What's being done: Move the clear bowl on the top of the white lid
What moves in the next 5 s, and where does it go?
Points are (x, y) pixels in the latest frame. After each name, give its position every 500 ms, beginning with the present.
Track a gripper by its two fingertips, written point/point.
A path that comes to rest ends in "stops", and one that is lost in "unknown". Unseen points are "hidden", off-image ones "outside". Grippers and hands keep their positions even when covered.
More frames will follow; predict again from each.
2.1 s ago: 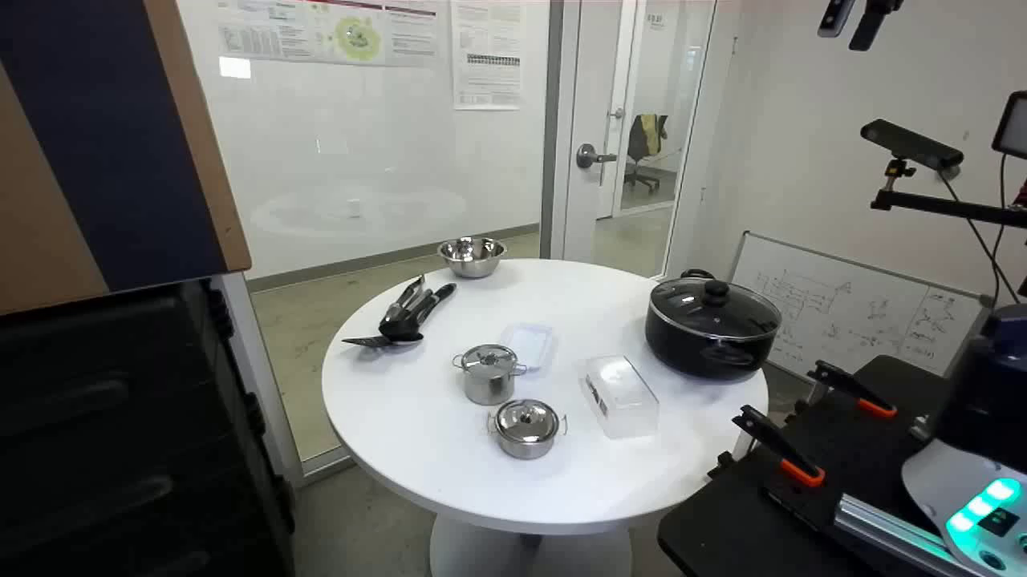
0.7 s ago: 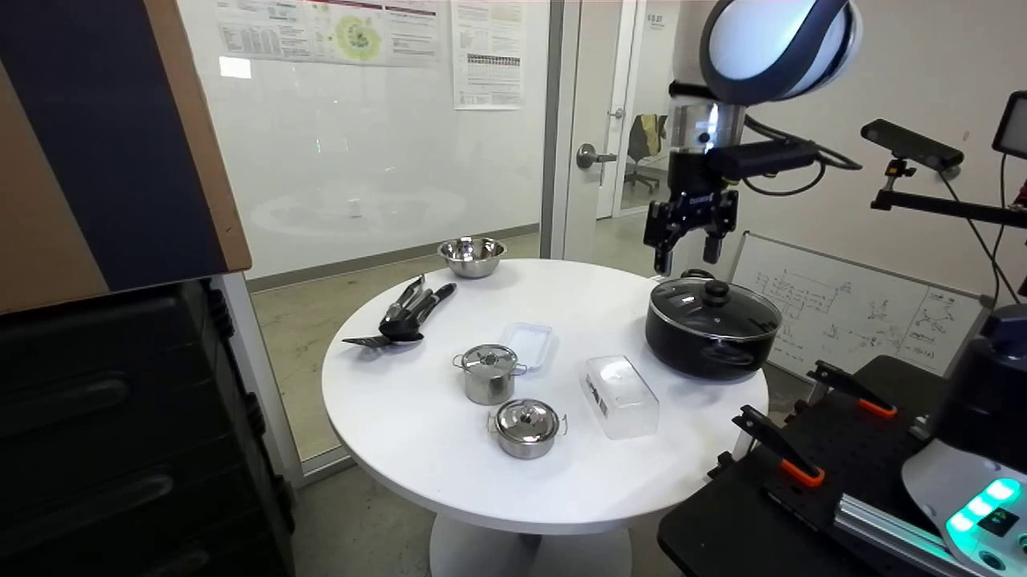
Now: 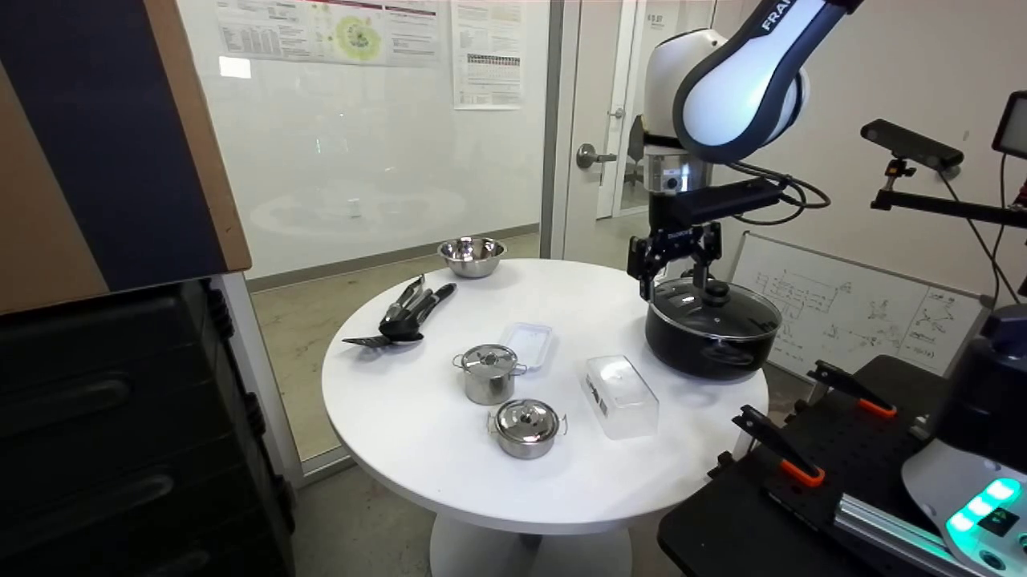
clear rectangular plastic bowl: (619, 397) (619, 397) (619, 397) (619, 397) (619, 397) (620, 397) (622, 397) (623, 396) (623, 395) (619, 374) (599, 330)
gripper: (695, 286)/(649, 300) (694, 309)/(648, 326) (673, 332)/(628, 350) (651, 351)/(609, 368) (638, 359)/(597, 376) (633, 362)/(593, 381) (636, 363)/(595, 381) (639, 370)/(597, 387) (634, 371)/(595, 385) (633, 357)/(593, 370) (617, 301)/(577, 309)

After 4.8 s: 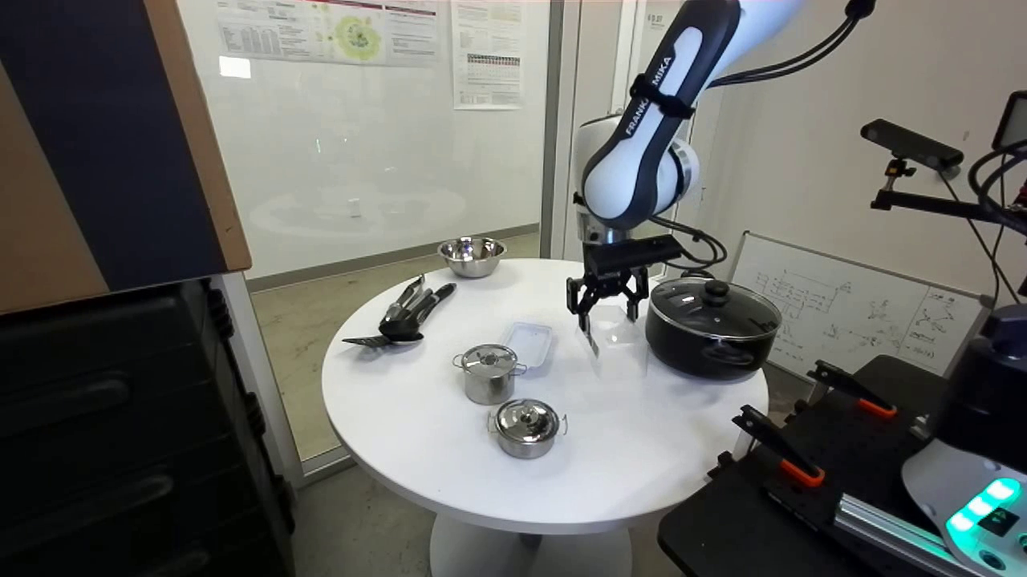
clear rectangular plastic bowl: (615, 341) (575, 313) (574, 317) (568, 323) (557, 317) (543, 319) (527, 325) (518, 332) stops
gripper: (629, 323)/(589, 332) (593, 293)/(553, 298) (589, 297)/(550, 302) (591, 315)/(551, 319) (583, 305)/(543, 304) (573, 305)/(535, 304) (555, 310)/(518, 309) (545, 319)/(509, 318) stops

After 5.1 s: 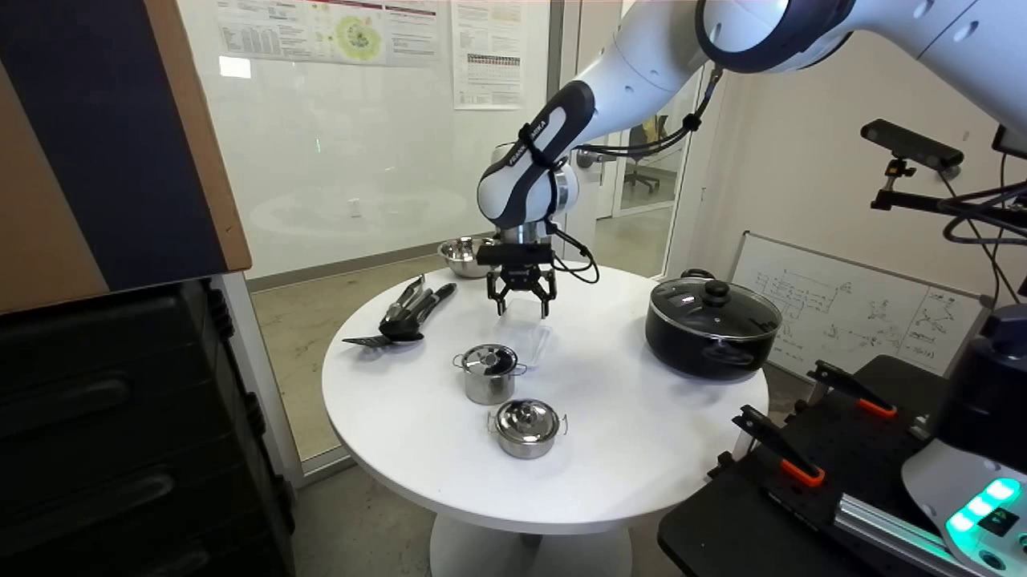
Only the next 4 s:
gripper: (544, 318)/(508, 318) (546, 315)/(510, 315) (550, 320)/(513, 321) (549, 320)/(512, 320) (547, 319)/(511, 319) (548, 319)/(511, 319) (551, 317)/(512, 316) (549, 309)/(509, 308) (554, 271)/(511, 270)

